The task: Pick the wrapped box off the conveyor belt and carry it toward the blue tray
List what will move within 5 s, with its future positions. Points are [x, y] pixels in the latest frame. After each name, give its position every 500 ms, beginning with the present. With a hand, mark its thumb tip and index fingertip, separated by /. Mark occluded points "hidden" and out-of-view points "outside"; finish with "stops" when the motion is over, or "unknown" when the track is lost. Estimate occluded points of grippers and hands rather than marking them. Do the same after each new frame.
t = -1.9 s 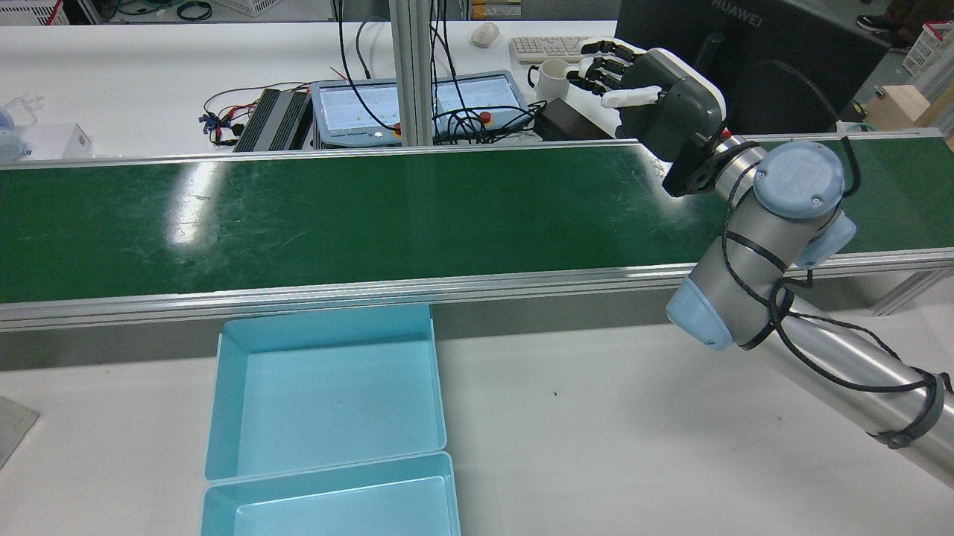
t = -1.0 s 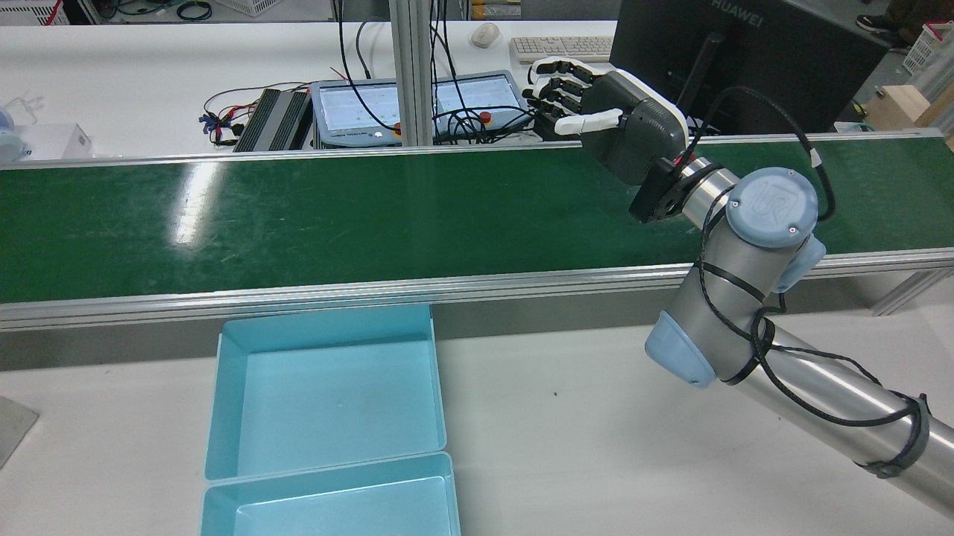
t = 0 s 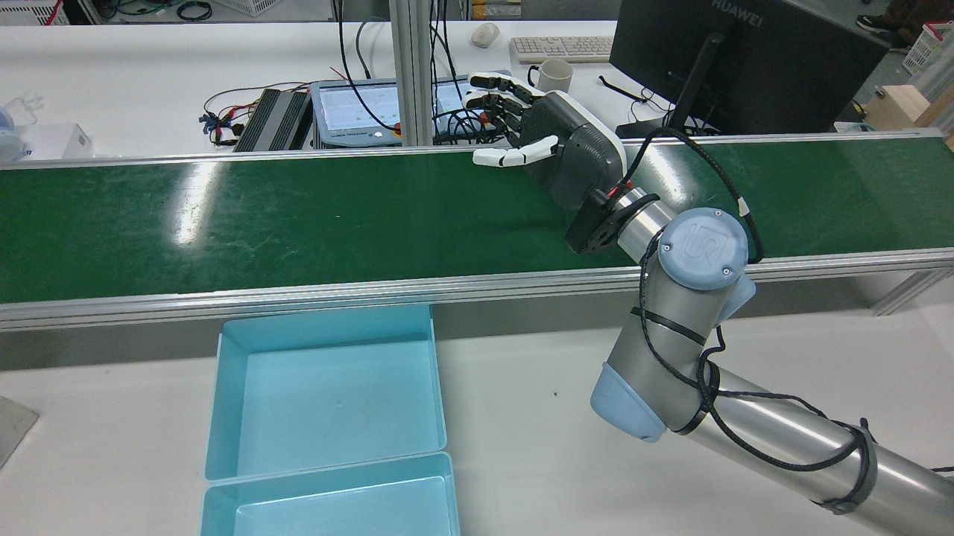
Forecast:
white plastic-wrapped box: hidden hidden [0, 217] [4, 219] [12, 214] [25, 205] [41, 199] [59, 195] [85, 195] [115, 194] [146, 193]
black and white robot hand: [474, 158]/[465, 103] [468, 162]/[458, 100] [478, 160]/[467, 99] [493, 161]/[480, 100] [507, 165]/[494, 103] [511, 169]/[498, 107] [510, 170]/[497, 109] stops

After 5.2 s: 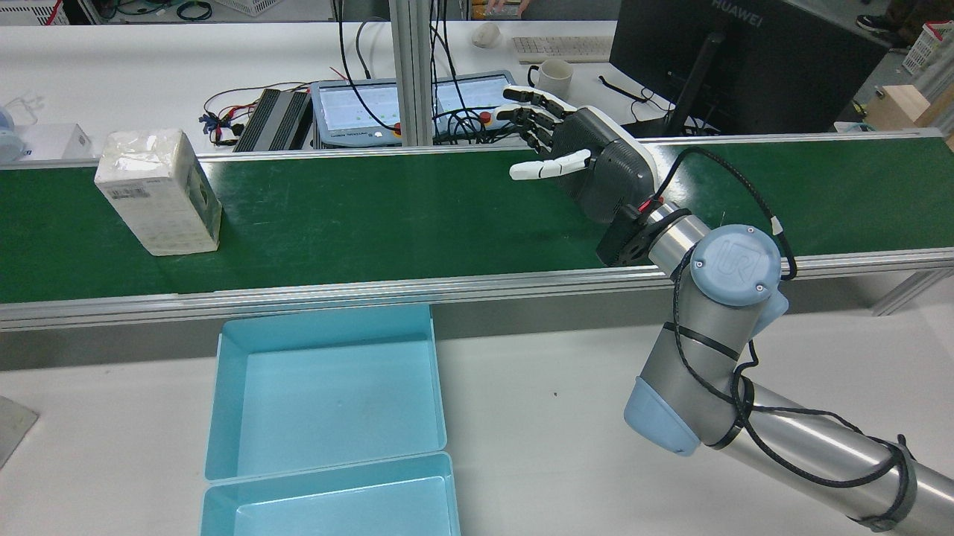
white plastic-wrapped box: [158, 192] [189, 191] [219, 190] [250, 188] [280, 187] [310, 185] [340, 184] [371, 183] [404, 182] [434, 181] [453, 180]
black and white robot hand: [510, 173]/[496, 115] [509, 171]/[494, 111] [518, 174]/[492, 108] [508, 182]/[490, 112] [505, 187]/[495, 118] [507, 187]/[497, 119] [507, 186]/[495, 118] [503, 184]/[490, 117] [478, 182]/[469, 115] [454, 188]/[447, 120] [445, 202]/[443, 132]
human hand: [499, 9]/[486, 13] [496, 34]/[481, 32] [496, 40]/[483, 38] [496, 41]/[484, 40] [496, 42]/[484, 40] [496, 42]/[484, 40] [495, 42]/[483, 39] [495, 42]/[483, 39] stops

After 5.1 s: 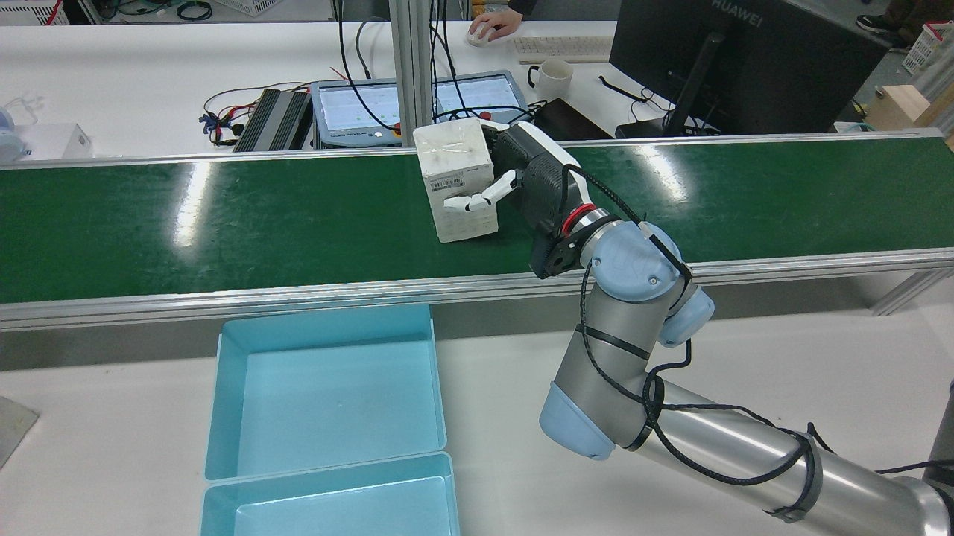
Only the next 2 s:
white plastic-wrapped box: [456, 180] [439, 163] [393, 236] [361, 294] [347, 311]
black and white robot hand: [444, 205]/[444, 136] [434, 174]/[437, 108] [383, 248]/[384, 172] [346, 308]/[346, 228] [328, 326]/[328, 246]

